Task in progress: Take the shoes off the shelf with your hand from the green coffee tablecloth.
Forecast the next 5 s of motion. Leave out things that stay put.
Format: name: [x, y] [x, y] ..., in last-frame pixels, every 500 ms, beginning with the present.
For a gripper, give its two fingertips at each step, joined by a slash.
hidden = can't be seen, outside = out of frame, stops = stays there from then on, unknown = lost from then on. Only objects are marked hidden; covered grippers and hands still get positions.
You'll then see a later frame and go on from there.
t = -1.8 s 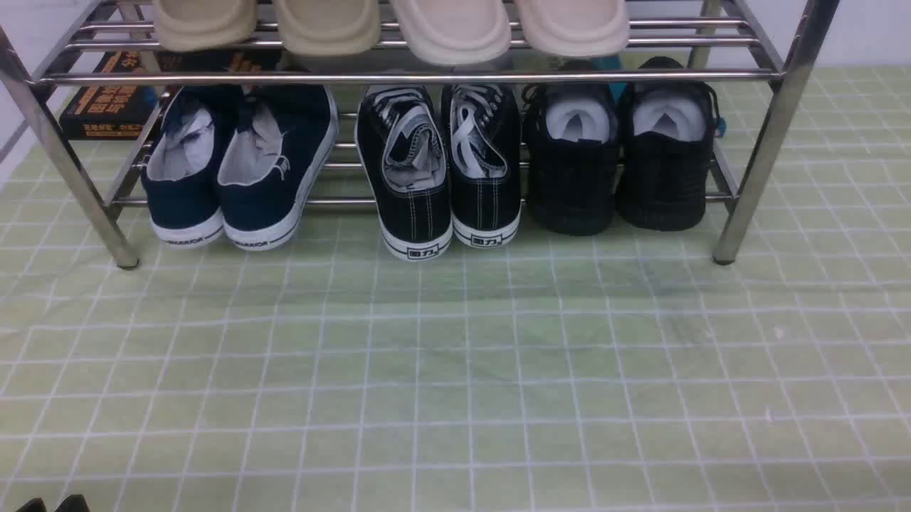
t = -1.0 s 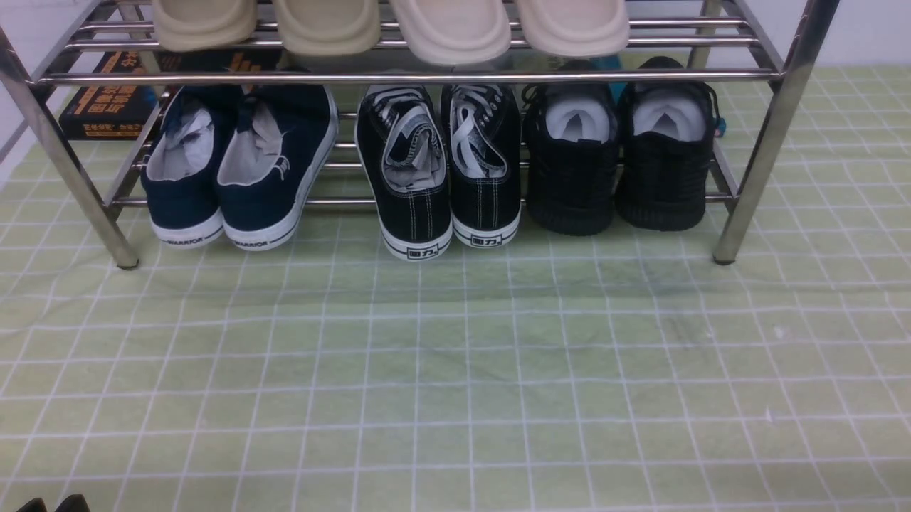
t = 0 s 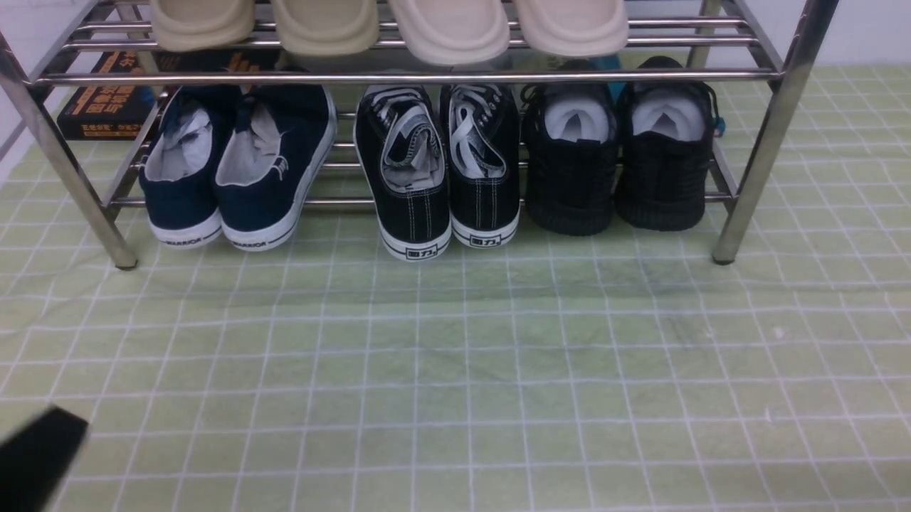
navy slip-on shoe: [192, 162] [192, 162] [192, 162] [192, 162] [192, 163] [166, 176] [85, 249] [144, 388] [162, 393] [179, 397] [185, 400]
robot's left gripper: [67, 429]/[68, 426] [130, 480]/[134, 477] [75, 230]/[131, 205] [131, 173]/[179, 153] [135, 178]/[180, 167] [131, 174]/[136, 173] outside [70, 389]/[77, 385] [106, 380]/[112, 377] [116, 420]/[125, 415] [82, 393]/[131, 367]

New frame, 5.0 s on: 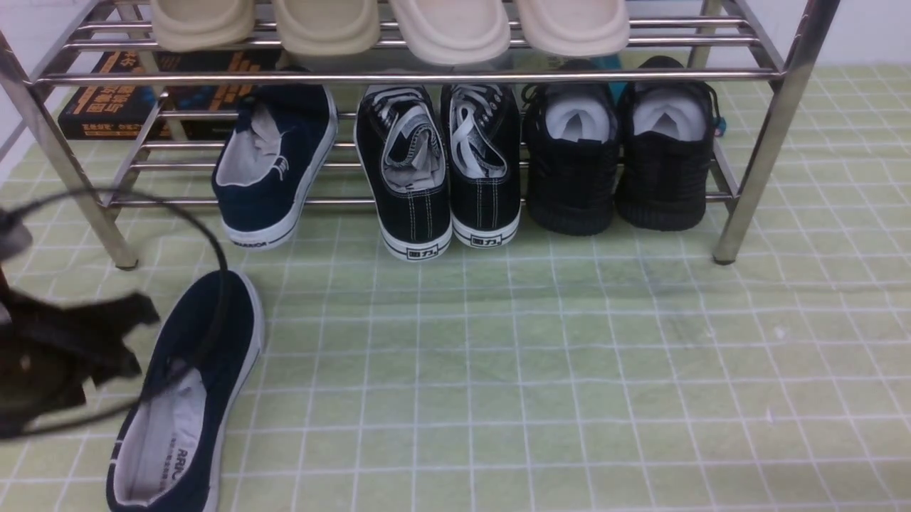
navy slip-on shoe: [276, 161] [276, 161] [276, 161] [283, 238] [290, 316] [294, 360] [294, 382] [293, 394] stops
robot's left gripper: [82, 393]/[131, 367] [138, 218]/[184, 198] [204, 192]/[242, 179] [232, 183]/[235, 181] [179, 259]/[182, 258] [251, 368]/[255, 367] [245, 371]/[251, 368] [186, 337]/[247, 330] [108, 305]/[109, 305] [115, 392]/[115, 392] [140, 467]/[141, 467]

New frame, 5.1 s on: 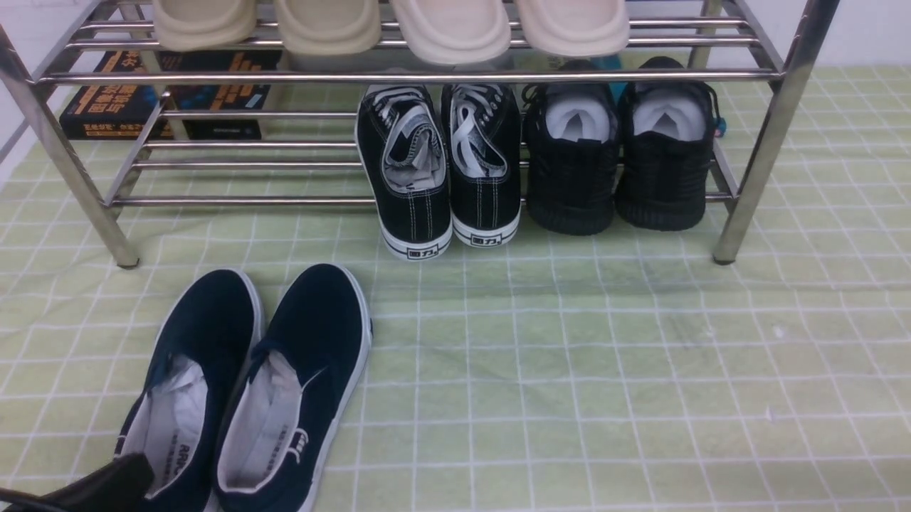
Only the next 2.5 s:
robot's left gripper: [138, 473]/[140, 473] [74, 506]/[78, 506] outside outside stops

